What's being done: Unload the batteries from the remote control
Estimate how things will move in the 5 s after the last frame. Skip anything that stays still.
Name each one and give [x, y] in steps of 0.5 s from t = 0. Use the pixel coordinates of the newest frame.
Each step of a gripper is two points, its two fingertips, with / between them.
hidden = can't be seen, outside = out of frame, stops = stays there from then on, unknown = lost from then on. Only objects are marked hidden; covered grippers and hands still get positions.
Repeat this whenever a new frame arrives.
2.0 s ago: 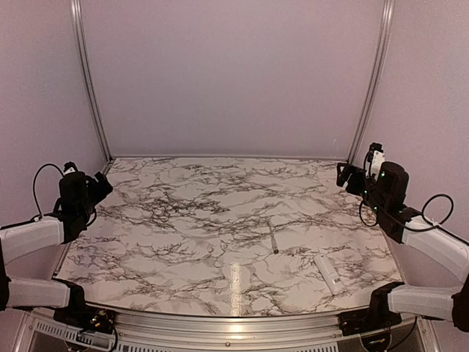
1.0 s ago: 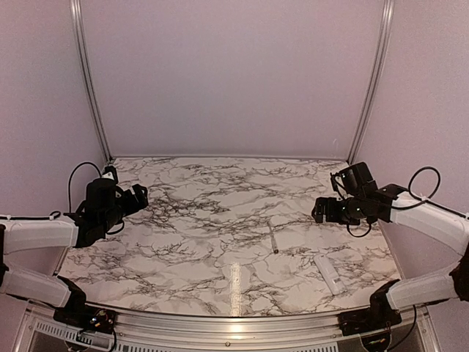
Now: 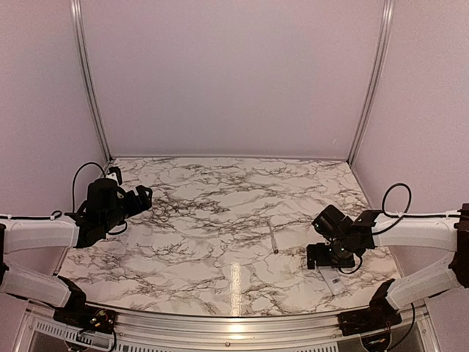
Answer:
white remote control: [329, 274] [329, 275] [328, 275] [315, 262] [300, 241] [286, 214] [267, 204] [247, 198] [230, 197] [219, 202] [216, 202]
robot's left gripper: [129, 200]/[151, 191] [131, 201]/[153, 192] [132, 200]/[154, 191] [135, 197]/[156, 188] [139, 193]/[158, 185] [152, 189]/[171, 185] [167, 190]/[183, 191] [184, 196]/[199, 203] [203, 207]/[216, 214] [210, 207]/[224, 213] [210, 208]/[224, 212]
robot's right gripper: [308, 263]/[335, 263] [318, 268]/[331, 268] [317, 268]/[330, 267] [307, 259]/[320, 259] [294, 233]/[306, 237] [283, 200]/[291, 208] [265, 194]/[272, 203] [247, 182]/[254, 192] [231, 186]/[237, 197] [220, 191]/[226, 201] [217, 191]/[223, 202]

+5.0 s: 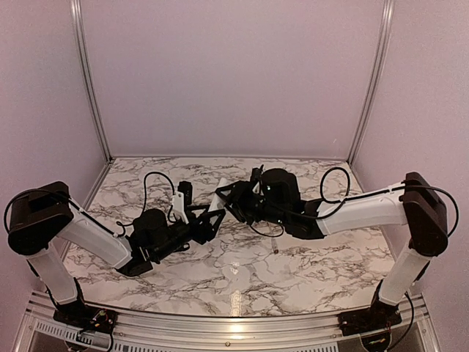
white remote control: [216, 202] [213, 203] [212, 203] [215, 198] [221, 203] [229, 212] [235, 223] [238, 230] [238, 224] [232, 213] [226, 214]
robot's left gripper: [210, 207]/[224, 212] [213, 209]/[220, 211] [212, 208]/[217, 210] [214, 204]/[219, 206] [216, 209]/[220, 212] [225, 222]/[228, 226] [232, 230]/[233, 234] [231, 225]/[236, 239] [217, 209]/[218, 211] [221, 217]/[217, 215] [221, 217]/[219, 216]
robot's right gripper: [217, 191]/[224, 201] [214, 192]/[220, 203] [211, 188]/[220, 203] [216, 174]/[232, 185] [220, 207]/[234, 196] [234, 212]/[238, 200] [238, 221]/[238, 218] [242, 228]/[242, 225] [244, 218]/[244, 217] [238, 207]/[239, 207] [232, 207]/[233, 207]

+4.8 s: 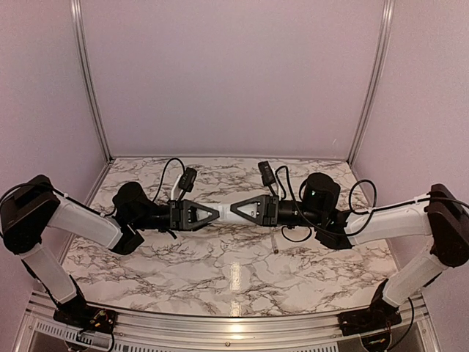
white remote control: [226, 213] [226, 214] [225, 215] [226, 215] [226, 215] [225, 215] [222, 218] [213, 218] [202, 211] [198, 213] [197, 214]
robot's left gripper: [221, 216]/[218, 215] [221, 218]/[220, 217] [222, 218]/[220, 217] [222, 218]/[221, 218] [222, 217]/[221, 216] [220, 216]/[220, 215] [217, 219]/[218, 218] [209, 223]/[210, 221] [196, 214]/[199, 213] [192, 215]/[194, 214] [193, 218]/[195, 215]
robot's right gripper: [232, 207]/[233, 207] [231, 207]/[231, 208] [230, 209]/[230, 210] [229, 210]/[230, 211] [226, 200]/[232, 200] [235, 189]/[250, 187] [255, 186]/[275, 185] [249, 201]/[270, 199] [238, 203]/[260, 199] [232, 200]/[254, 194] [217, 213]/[234, 210]

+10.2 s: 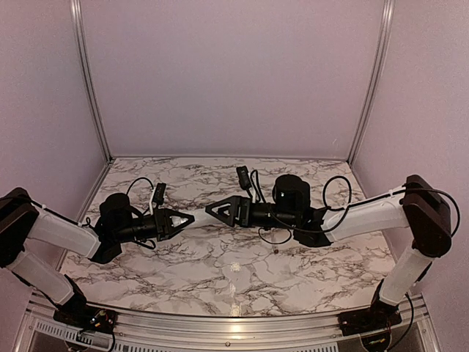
white remote control: [198, 218] [197, 216] [196, 215] [196, 213] [196, 212] [195, 211] [194, 208] stops
robot's left gripper: [192, 221]/[193, 219] [192, 220]/[193, 218] [191, 218]/[192, 216] [191, 215]/[192, 214] [191, 214]/[192, 212] [190, 214]/[191, 212] [189, 212]/[190, 210] stops
robot's right gripper: [206, 210]/[218, 213] [208, 209]/[218, 212] [210, 205]/[217, 210] [211, 208]/[213, 212] [214, 203]/[226, 205] [208, 204]/[221, 206] [205, 198]/[219, 200] [202, 200]/[216, 201] [201, 199]/[215, 200] [199, 199]/[212, 200] [201, 198]/[211, 200]

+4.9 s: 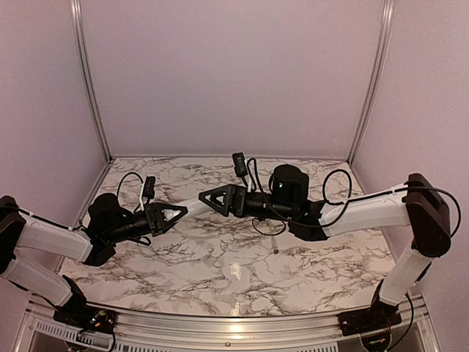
white remote control: [191, 208] [189, 208] [190, 210] [189, 209] [188, 208] [188, 208] [188, 209] [188, 209] [185, 209] [182, 206] [181, 205]

